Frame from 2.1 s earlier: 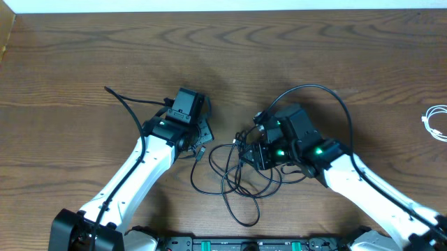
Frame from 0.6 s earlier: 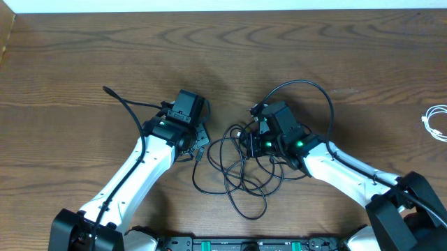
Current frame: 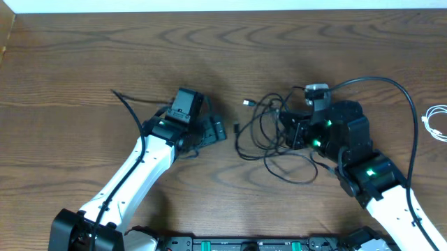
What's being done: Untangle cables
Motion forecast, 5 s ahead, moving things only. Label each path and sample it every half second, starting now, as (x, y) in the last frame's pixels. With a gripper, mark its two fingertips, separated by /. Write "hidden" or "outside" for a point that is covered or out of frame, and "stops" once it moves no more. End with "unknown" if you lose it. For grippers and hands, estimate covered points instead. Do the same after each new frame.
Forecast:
short black cable: (277, 136) (283, 138) (287, 141) (288, 142) (288, 142) (288, 142) (282, 143) (239, 134) (188, 121) (136, 108) (109, 118)
long black cable: (272, 131) (282, 132) (290, 133) (292, 134) (292, 134) (292, 134) (292, 135) (300, 142) (310, 151) (320, 160) (322, 162)
robot's left gripper: (198, 140)/(225, 130) (240, 132)/(256, 134) (258, 132)/(283, 140) (262, 131)/(288, 137) (263, 132)/(290, 138) (266, 134)/(290, 139) (263, 131)/(277, 133) (196, 119)/(197, 118) (107, 112)/(108, 111) (62, 130)/(63, 129) (74, 121)/(75, 120)
robot's right gripper: (282, 115)/(282, 115) (297, 118)/(297, 118) (296, 121)/(296, 121) (296, 121)/(296, 121) (296, 121)/(296, 121) (296, 121)/(296, 121) (295, 122)/(295, 122) (300, 128)/(300, 128) (338, 138)/(338, 138) (363, 143)/(363, 143) (364, 142)/(364, 142)

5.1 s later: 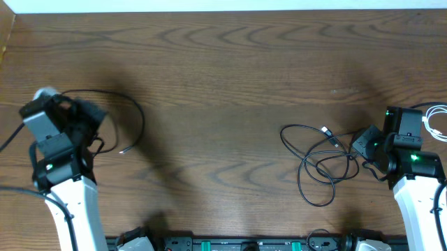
short black cable: (105, 121) (134, 125) (132, 138) (134, 146) (138, 150) (141, 153) stops
long black cable: (322, 162) (317, 155) (308, 146) (304, 138) (304, 129) (310, 118) (340, 95) (369, 72) (386, 48) (376, 51) (357, 61)
robot's left gripper: (94, 104)/(95, 103) (170, 100)/(182, 95) (183, 116)/(205, 107) (183, 117)/(205, 108) (181, 119)/(207, 107) stops
robot's right gripper: (364, 142)/(364, 142) (332, 120)/(332, 120) (314, 135)/(320, 137) (304, 153)/(333, 169) (288, 119)/(309, 141) (306, 119)/(308, 121) (325, 83)/(325, 83) (382, 61)/(382, 61) (404, 34)/(404, 34) (396, 57)/(396, 57) (360, 58)/(389, 70)

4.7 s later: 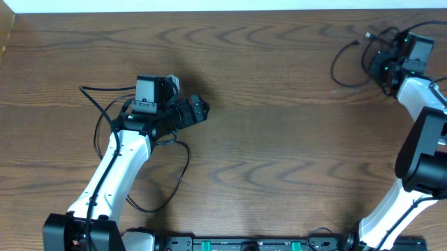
short black cable: (141, 153) (141, 153) (141, 153) (141, 153) (142, 152) (160, 131) (230, 84) (265, 64) stops
robot's left gripper: (180, 119)/(207, 107) (180, 119)/(207, 107) (180, 112)/(207, 102) (123, 116)/(148, 96) (113, 134)/(138, 113) (116, 139)/(140, 117) (118, 140)/(141, 117) stops
robot's right gripper: (375, 58)/(383, 61) (372, 49)/(404, 63) (309, 79)/(336, 89) (222, 130)/(247, 127) (177, 170)/(192, 167) (202, 122)/(202, 122) (299, 10)/(299, 10) outside (265, 24)/(265, 24) (243, 40)/(251, 30) (246, 39)/(269, 11)

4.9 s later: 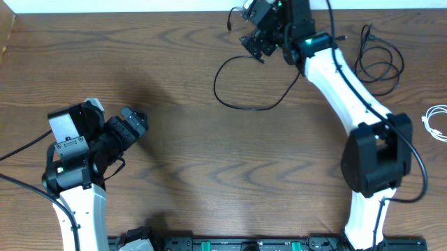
robot's right gripper: (244, 39)/(267, 11) (262, 30)/outside (310, 51)/(365, 0) (357, 97)/(424, 64) (370, 129)/(434, 112) outside outside outside (355, 167)/(416, 150) (338, 141)/(385, 131) (331, 140)/(371, 135)

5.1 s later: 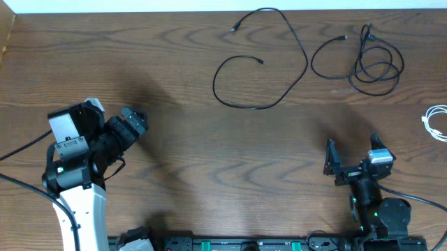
robot's left gripper: (121, 139)/(143, 116) (121, 139)/(143, 116) (121, 139)/(143, 116) (121, 139)/(143, 116) (121, 139)/(143, 116) (124, 139)/(148, 117) (127, 151)/(159, 136) (131, 166)/(163, 159) (137, 146)/(170, 145) (143, 142)/(175, 142) (137, 142)/(172, 143)

